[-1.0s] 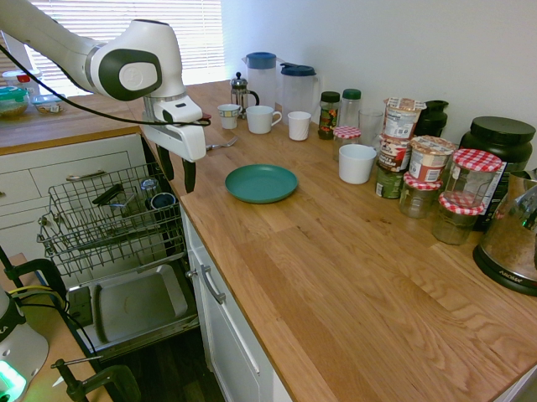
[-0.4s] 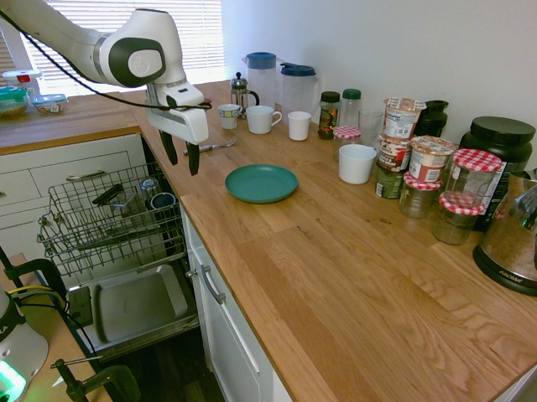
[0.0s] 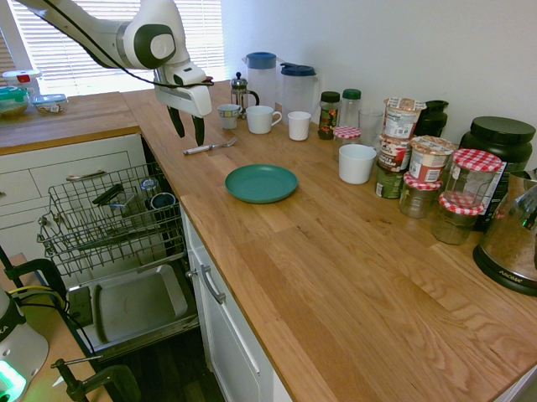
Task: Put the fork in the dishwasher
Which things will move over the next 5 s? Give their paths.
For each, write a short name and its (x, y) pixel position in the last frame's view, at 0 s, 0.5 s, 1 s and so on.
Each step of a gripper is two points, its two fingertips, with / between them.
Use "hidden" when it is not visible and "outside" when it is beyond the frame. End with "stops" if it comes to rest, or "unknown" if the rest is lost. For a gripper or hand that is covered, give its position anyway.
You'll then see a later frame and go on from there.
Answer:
silver fork: (210, 147) (210, 147) (210, 147) (210, 147) (210, 147) (210, 147) (208, 143) (205, 136) (186, 126) (158, 132) (135, 149)
gripper: (201, 143)/(185, 135) (209, 137)/(198, 129) (212, 144)/(205, 136) (211, 150)/(204, 143) (213, 151)/(207, 144) (214, 151)/(208, 144) (214, 149)/(211, 146) (218, 143)/(218, 143) (188, 126)/(188, 125) (165, 128)/(165, 127) (135, 148)/(135, 148)

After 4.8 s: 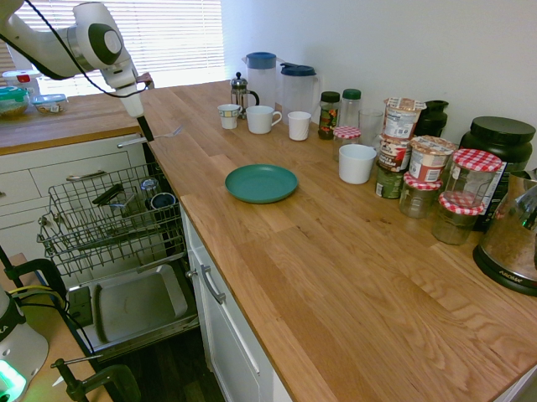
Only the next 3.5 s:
silver fork: (149, 138) (114, 164) (110, 185) (115, 205) (114, 216) (113, 228) (112, 240) (111, 245)
gripper: (150, 138)/(150, 137) (113, 161)/(113, 160) (112, 191)/(111, 190) (117, 209)/(117, 208) (117, 212)/(117, 212) (112, 227)/(112, 226) (114, 229)/(113, 227) (109, 216)/(109, 210)

